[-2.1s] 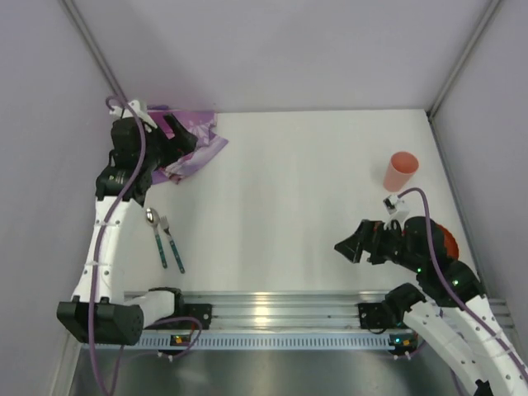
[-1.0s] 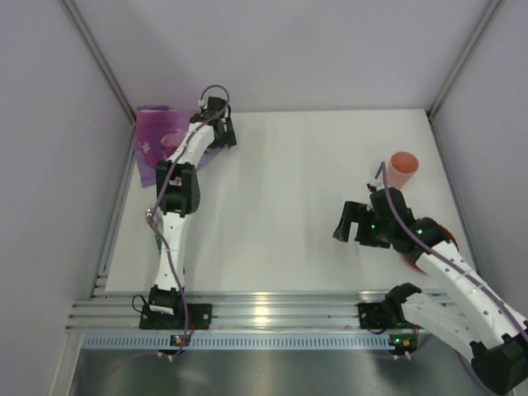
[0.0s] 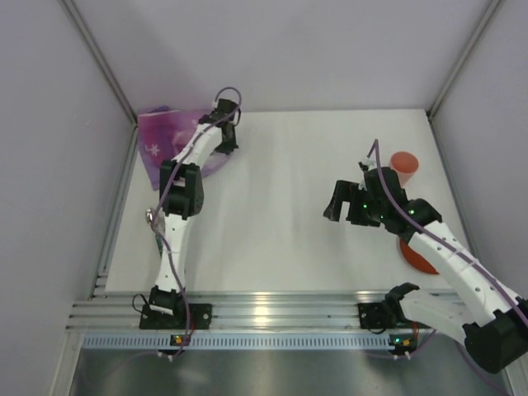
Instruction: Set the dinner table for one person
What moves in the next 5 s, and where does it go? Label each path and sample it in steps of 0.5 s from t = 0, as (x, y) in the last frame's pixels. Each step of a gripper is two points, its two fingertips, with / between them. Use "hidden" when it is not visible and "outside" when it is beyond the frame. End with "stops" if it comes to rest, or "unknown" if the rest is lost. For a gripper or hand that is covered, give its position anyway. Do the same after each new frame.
purple printed cloth placemat: (180, 146) (265, 177) (279, 184) (279, 184) (279, 184) (276, 185) (292, 190) (289, 227) (288, 240) stops
robot's left gripper: (229, 153)/(229, 153) (288, 180)/(316, 184) (234, 213)/(261, 207) (238, 235)/(263, 230) (250, 228)/(259, 226) (251, 224)/(251, 224) (230, 194)/(230, 194) (199, 252)/(199, 252) (193, 227)/(222, 216) (199, 182)/(224, 172) (230, 191)/(248, 185)
robot's right gripper: (325, 213)/(353, 217) (331, 224)/(359, 225) (339, 214)/(368, 221) (338, 220)/(364, 228) (332, 208)/(345, 214) (325, 212)/(326, 212) (358, 188)/(358, 188) (372, 250)/(372, 250) (356, 225)/(383, 240) (335, 185)/(359, 198) (324, 181)/(347, 193)

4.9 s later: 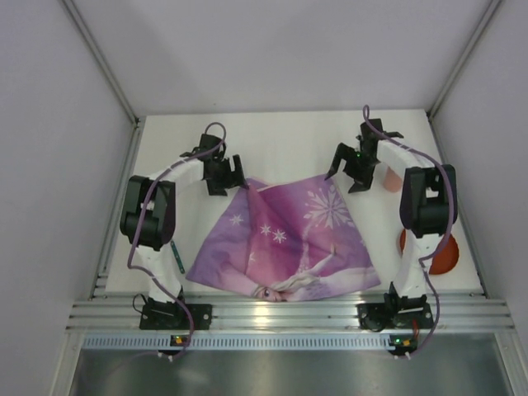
purple printed cloth placemat: (285, 242) (285, 242) (285, 242) (288, 245) (289, 246) (290, 248) (290, 248) (290, 249) (283, 238) (281, 219) (280, 210)
robot's left gripper: (227, 193)/(247, 187) (241, 190)/(251, 187) (237, 191)/(259, 186) (234, 193)/(250, 190) (259, 196)/(261, 195) (252, 199)/(257, 198) (252, 201)/(255, 201) (259, 202)/(259, 202) (219, 199)/(219, 199) (206, 179)/(206, 179) (186, 177)/(210, 169)
robot's right gripper: (325, 179)/(347, 191) (315, 183)/(337, 193) (321, 193)/(322, 193) (337, 200)/(338, 200) (339, 203)/(340, 203) (341, 205)/(341, 205) (341, 205)/(341, 205) (343, 207)/(343, 207) (359, 203)/(359, 204) (357, 172)/(357, 172) (352, 141)/(375, 153)

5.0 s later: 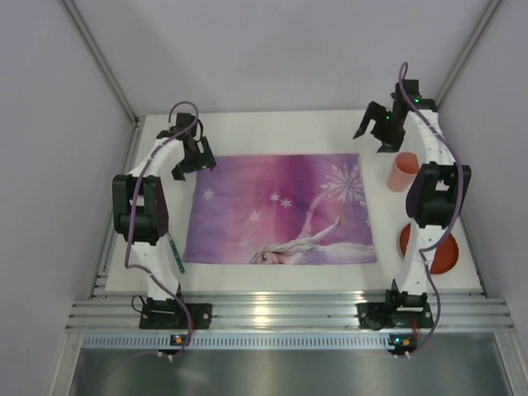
pink cup: (403, 172) (405, 172) (405, 169) (364, 144) (341, 163) stops
red plate: (429, 247) (429, 247) (429, 247) (429, 247) (429, 247) (429, 247) (429, 247) (428, 247) (424, 244) (384, 195) (322, 167)
robot's left gripper: (186, 179)/(210, 170) (186, 187)/(211, 176) (190, 188)/(214, 178) (191, 188)/(215, 178) (189, 191)/(214, 182) (211, 183)/(238, 178) (306, 205)/(334, 213) (263, 227)/(293, 228) (224, 239)/(254, 234) (223, 220)/(253, 215) (183, 208)/(214, 197)
robot's right gripper: (355, 138)/(378, 151) (417, 152)/(440, 171) (416, 176)/(417, 177) (376, 149)/(377, 149) (347, 167)/(353, 168) (350, 154)/(380, 162) (394, 226)/(423, 246) (388, 228)/(415, 244) (400, 234)/(401, 234) (391, 162)/(392, 162) (268, 163)/(268, 163)

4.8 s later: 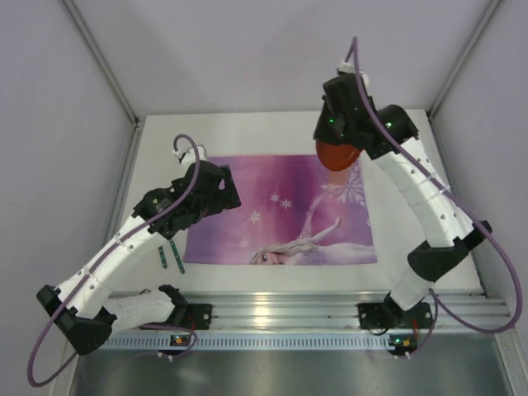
red plate: (339, 147) (302, 190) (287, 205) stops
fork with green handle: (172, 243) (172, 243) (172, 243) (172, 243) (172, 243) (171, 240) (175, 222) (209, 186) (231, 201) stops
robot's left gripper: (204, 204)/(235, 195) (171, 227)/(203, 214) (160, 237)/(190, 222) (152, 235)/(177, 221) (168, 236)/(180, 230) (171, 231)/(173, 229) (162, 214)/(163, 214) (218, 170)/(219, 170) (223, 194)/(236, 191) (155, 210)/(179, 198) (139, 239)/(162, 229)
robot's right gripper: (318, 132)/(318, 132) (263, 196)/(263, 196) (254, 220)/(274, 214) (273, 195)/(295, 192) (288, 207)/(308, 205) (301, 205)/(321, 204) (302, 205)/(321, 205) (312, 210)/(332, 210) (327, 222)/(348, 223) stops

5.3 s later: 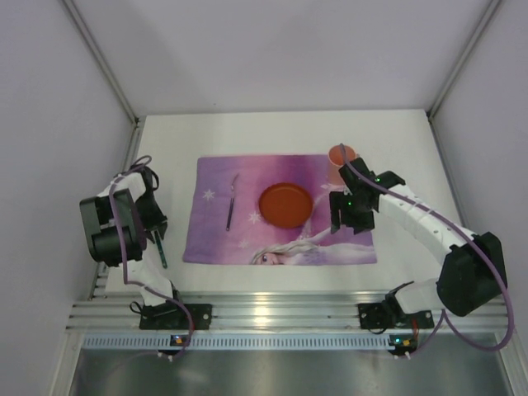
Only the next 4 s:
spoon with green handle: (158, 237) (165, 206) (221, 179) (311, 198) (334, 216) (331, 213) stops
robot's left gripper: (154, 242)/(162, 239) (158, 219)/(159, 219) (222, 165)/(224, 164) (327, 198)/(329, 198) (333, 214)/(335, 214) (326, 211)/(339, 211) (309, 192)/(339, 192) (188, 208)/(221, 208) (179, 211)/(211, 213)
robot's right gripper: (333, 231)/(354, 231) (335, 223)/(356, 225) (350, 207)/(373, 211) (375, 227)/(400, 233) (383, 234)/(407, 240) (380, 241)/(404, 246) (376, 241)/(401, 245) (366, 235)/(392, 239) (358, 236)/(382, 238)

